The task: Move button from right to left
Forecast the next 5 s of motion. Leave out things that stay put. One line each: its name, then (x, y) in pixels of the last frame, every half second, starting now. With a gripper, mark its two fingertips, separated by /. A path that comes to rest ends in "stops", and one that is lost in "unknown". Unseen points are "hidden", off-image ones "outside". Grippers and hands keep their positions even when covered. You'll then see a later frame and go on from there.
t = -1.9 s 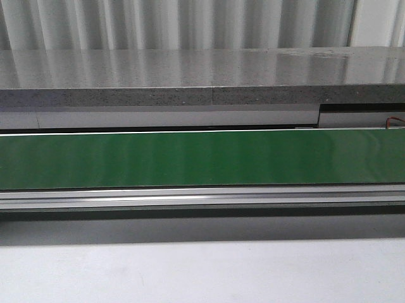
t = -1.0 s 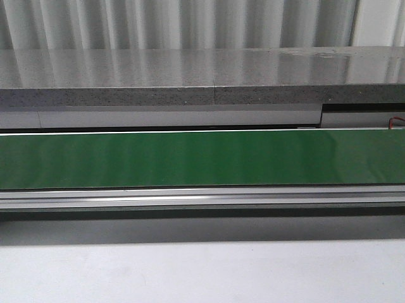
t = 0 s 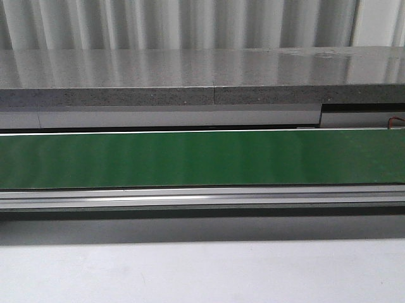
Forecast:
yellow-capped push button: hidden hidden hidden hidden hidden hidden hidden hidden (398, 135) (389, 143) (370, 145)

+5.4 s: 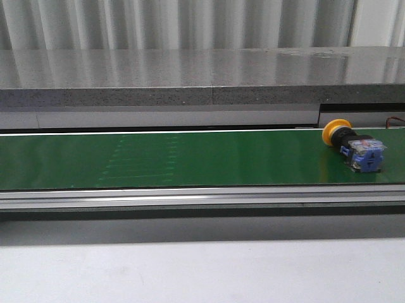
yellow-capped push button: (354, 146) (330, 147) (306, 147) (282, 147) (258, 148) (234, 148) (209, 149) (184, 149) (158, 150) (132, 150) (93, 140)
robot's left gripper: outside outside outside outside outside outside outside outside (42, 106)/(98, 98) (91, 144)/(145, 138) (97, 171)/(148, 169)

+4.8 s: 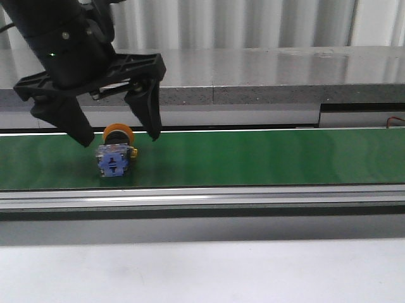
yellow-capped push button: (116, 151) (58, 123) (13, 101) hidden hidden hidden hidden hidden hidden hidden hidden
robot's left gripper: (101, 153)/(153, 149) (91, 175)/(117, 175) outside outside outside outside outside outside stops

